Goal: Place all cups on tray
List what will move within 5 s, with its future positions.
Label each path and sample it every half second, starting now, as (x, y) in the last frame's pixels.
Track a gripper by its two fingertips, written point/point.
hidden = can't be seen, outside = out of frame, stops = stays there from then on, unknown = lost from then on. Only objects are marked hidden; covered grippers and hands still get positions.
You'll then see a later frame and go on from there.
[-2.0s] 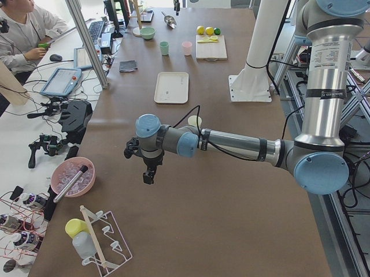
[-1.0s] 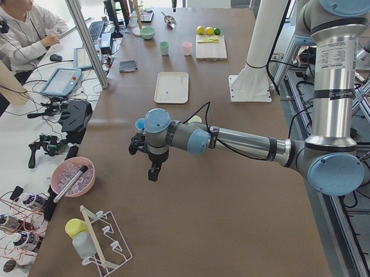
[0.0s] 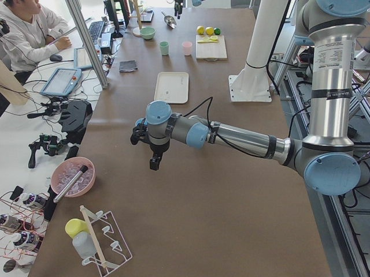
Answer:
pink cup: (187, 48) (187, 48) (187, 48) (187, 48) (184, 53) (181, 58) (181, 63) (182, 69) (182, 72) hidden hidden
cream cup: hidden hidden hidden (195, 124) (195, 124) (195, 124) (194, 122) (193, 121) (191, 114) (184, 99) (179, 93)
robot's left gripper: (156, 168)/(164, 151) (156, 157)/(164, 141) (155, 146)/(161, 130) (157, 141)/(162, 126) (175, 125)/(175, 111) (187, 127)/(187, 114) (191, 132)/(192, 120) (194, 128)/(194, 123) (193, 119)/(193, 119) (185, 99)/(185, 99) (176, 94)/(176, 94)
robot's right gripper: (179, 20)/(176, 18) (181, 32)/(179, 29) (186, 43)/(184, 40) (188, 47)/(186, 45) (184, 49)/(184, 49) (181, 57)/(180, 57) (181, 68)/(181, 68) (181, 71)/(181, 70) (181, 71)/(181, 70) (173, 61)/(173, 56) (163, 48)/(162, 43)

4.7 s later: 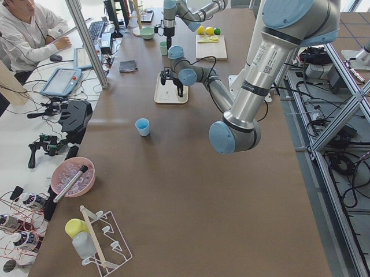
green cup: (164, 48) (164, 48) (164, 48) (164, 49) (165, 49) (165, 57) (166, 67) (167, 70) (168, 71) (168, 72) hidden
cream cup: (182, 93) (178, 93) (173, 92) stops
blue cup: (143, 127) (143, 127) (143, 127) (143, 127) (143, 127) (143, 127) (143, 127) (143, 122) (144, 115) (146, 107) (154, 94)
robot's left gripper: (181, 97)/(181, 96) (175, 93)/(175, 93) (172, 95)/(171, 92) (171, 95)/(170, 85) (158, 98)/(158, 86) (141, 120)/(144, 107) (134, 137)/(138, 125) (139, 137)/(142, 125) (144, 134)/(145, 128) (145, 108)/(145, 108) (155, 93)/(155, 92)
robot's right gripper: (169, 56)/(169, 51) (160, 45)/(160, 40) (159, 43)/(158, 37) (164, 47)/(163, 41) (165, 48)/(165, 47) (162, 52)/(162, 52) (166, 65)/(166, 65) (168, 71)/(168, 68) (163, 64)/(163, 59) (162, 57)/(162, 53) (162, 53)/(162, 48)

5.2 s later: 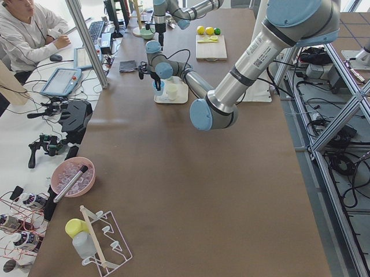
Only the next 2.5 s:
robot's left gripper: (159, 91)/(159, 90) (161, 91)/(161, 88) (153, 94)/(153, 84) (145, 117)/(150, 106) (142, 153)/(151, 138) (151, 168)/(159, 152)
robot's right gripper: (162, 53)/(162, 48) (162, 51)/(163, 47) (161, 48)/(162, 43) (159, 34)/(158, 28) (162, 21)/(160, 15) (167, 17)/(165, 12)

